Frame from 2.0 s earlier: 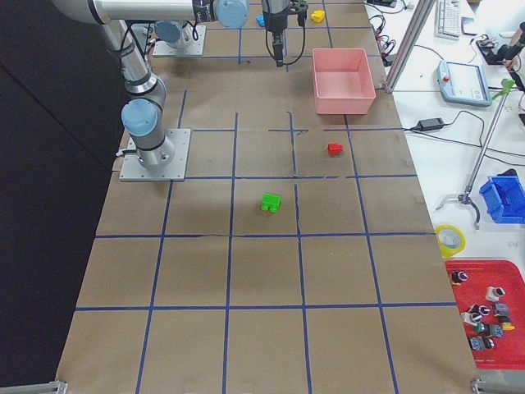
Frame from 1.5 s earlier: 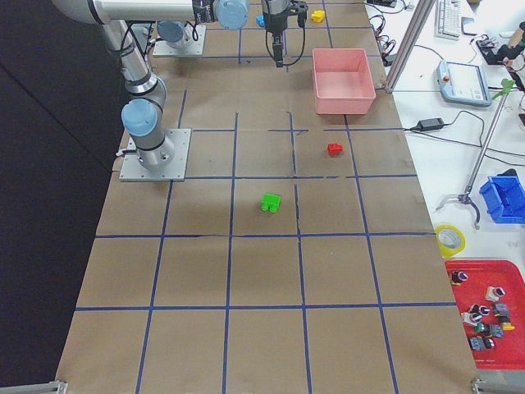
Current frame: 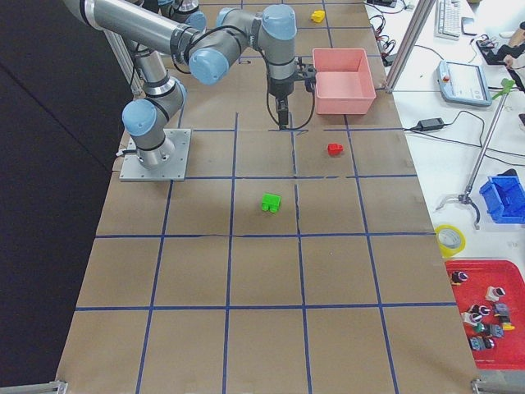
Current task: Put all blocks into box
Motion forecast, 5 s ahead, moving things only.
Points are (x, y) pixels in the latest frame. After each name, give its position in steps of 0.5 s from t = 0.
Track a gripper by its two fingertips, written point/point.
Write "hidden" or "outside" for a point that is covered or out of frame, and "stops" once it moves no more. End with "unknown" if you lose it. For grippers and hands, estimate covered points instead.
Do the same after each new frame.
green block: (271, 202) (271, 202) (271, 202) (271, 202) (271, 202) (271, 202) (271, 202) (271, 203) (273, 201) (279, 192) (288, 176)
robot's left gripper: outside outside (263, 1)/(272, 7) (270, 11)/(278, 17) (267, 15)/(276, 21) (265, 18)/(273, 24) (265, 19)/(273, 26) (266, 21)/(272, 26) (266, 20)/(272, 24) (272, 2)/(278, 7) outside
robot's right gripper: (281, 111)/(283, 131) (277, 140)/(274, 160) (280, 160)/(273, 180) (279, 173)/(273, 193) (274, 184)/(268, 204) (272, 192)/(267, 212) (272, 193)/(267, 213) (272, 195)/(267, 214) (270, 198)/(267, 211) (271, 193)/(267, 207) (290, 173)/(289, 188)

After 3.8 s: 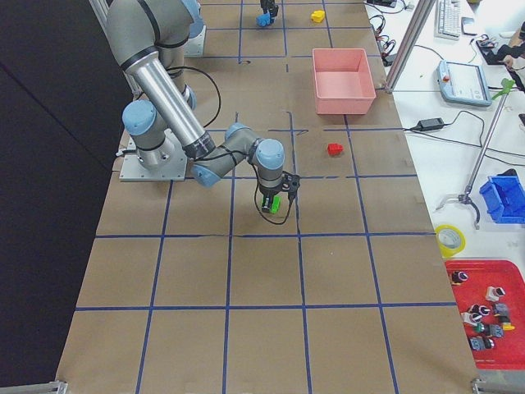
green block: (272, 204) (277, 195) (283, 186) (298, 155) (313, 123) (324, 95) (328, 76) (331, 57) (338, 50) (335, 63) (327, 85)
blue block: (265, 20) hidden hidden hidden hidden (335, 33) (334, 55) (334, 77) stops
robot's left gripper: (266, 21)/(272, 26) (269, 10)/(275, 15) outside outside (331, 6)/(334, 12) (338, 39)/(341, 46) (338, 53)/(342, 60) (339, 31)/(346, 41) outside/(345, 5) outside outside
robot's right gripper: (271, 197)/(267, 212) (270, 196)/(267, 210) (281, 181)/(279, 196) (304, 158)/(305, 172) (318, 122)/(320, 136) (321, 88)/(323, 102) (320, 70)/(322, 83) (331, 54)/(333, 66) (339, 47)/(341, 59) (337, 48)/(340, 62) (339, 47)/(343, 64)

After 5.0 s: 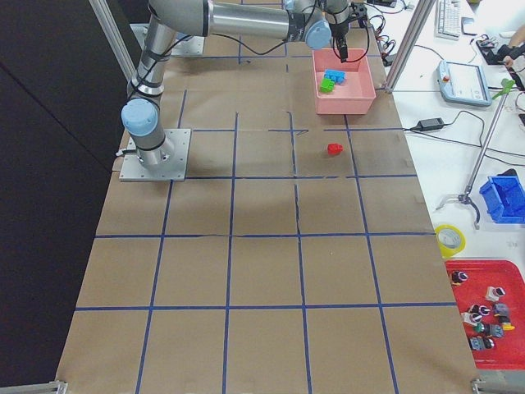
red block: (335, 149) (335, 149) (335, 149) (335, 149) (335, 149) (335, 149) (336, 138) (337, 120) (338, 102) (337, 81) (335, 72)
robot's left gripper: outside outside outside (309, 6)/(323, 9) (310, 13)/(325, 16) (311, 16)/(325, 19) (310, 19)/(324, 21) (313, 21)/(323, 22) (314, 19)/(323, 20) (319, 7)/(329, 7) outside
robot's right gripper: (339, 47)/(343, 64) (336, 66)/(340, 81) (325, 102)/(327, 117) (332, 125)/(335, 141) (333, 132)/(338, 148) (330, 141)/(336, 156) (331, 146)/(334, 155) (336, 136)/(339, 143) (333, 103)/(334, 110) (327, 72)/(327, 79) (335, 65)/(335, 72)

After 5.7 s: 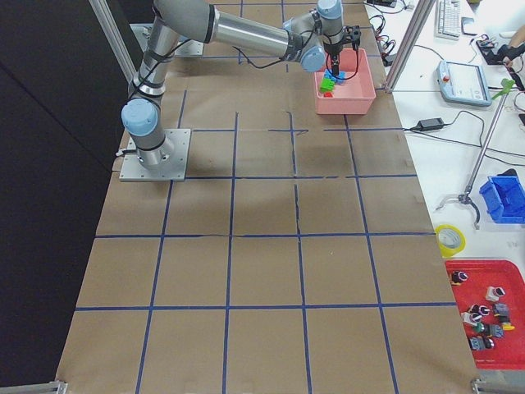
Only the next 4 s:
yellow block: hidden hidden hidden (334, 50) (336, 62) (333, 65) stops
robot's left gripper: outside (323, 5)/(327, 11) (326, 29)/(330, 35) (331, 50)/(336, 58) (338, 47)/(344, 56) (339, 25)/(347, 36) (320, 5)/(324, 17) outside/(299, 4) outside/(294, 7)
robot's right gripper: (336, 58)/(336, 76) (319, 64)/(320, 80) (297, 58)/(298, 72) (291, 47)/(292, 61) (282, 54)/(281, 68) (279, 58)/(278, 72) (279, 58)/(278, 72) stops

